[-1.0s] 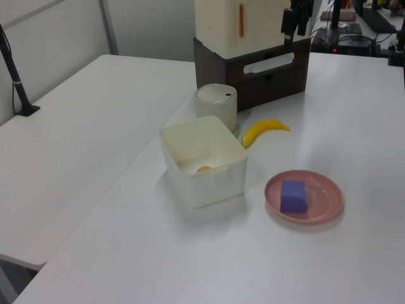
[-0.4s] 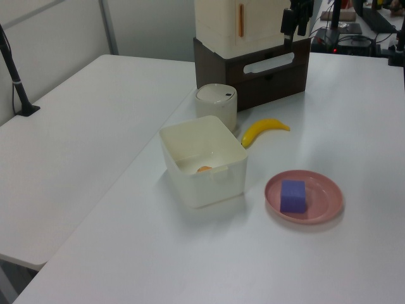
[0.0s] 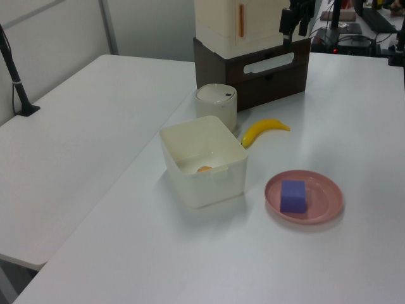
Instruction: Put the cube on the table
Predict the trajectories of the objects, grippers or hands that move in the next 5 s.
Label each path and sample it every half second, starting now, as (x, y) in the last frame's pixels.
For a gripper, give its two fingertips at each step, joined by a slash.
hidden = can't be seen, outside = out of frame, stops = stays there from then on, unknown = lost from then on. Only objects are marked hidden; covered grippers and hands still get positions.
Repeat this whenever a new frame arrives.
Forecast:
purple cube: (293, 196) (293, 196) (293, 196) (293, 196) (293, 196) (293, 196) (290, 196) (287, 195) stops
gripper: (302, 36)/(287, 46) (305, 38)/(291, 49) (303, 47)/(290, 59) (297, 77)/(290, 94) (304, 115)/(304, 136) (308, 151)/(312, 176) (302, 172)/(307, 199) (297, 177)/(301, 204) (293, 170)/(295, 196) (291, 163)/(292, 189) (294, 168)/(293, 195)

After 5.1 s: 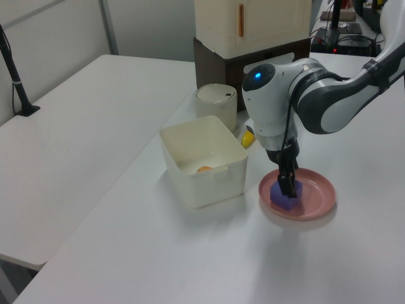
purple cube: (286, 193) (287, 193) (287, 193) (289, 189) (284, 167) (283, 140) (280, 137) (279, 134) stops
gripper: (294, 169)/(293, 196) (295, 176)/(281, 200) (294, 175)/(278, 197) (300, 188)/(289, 202) (294, 167)/(283, 180) (294, 138)/(281, 149) (298, 122)/(279, 139) (296, 114)/(276, 131) (301, 50)/(279, 62) (326, 11)/(304, 20) (319, 18)/(305, 29)

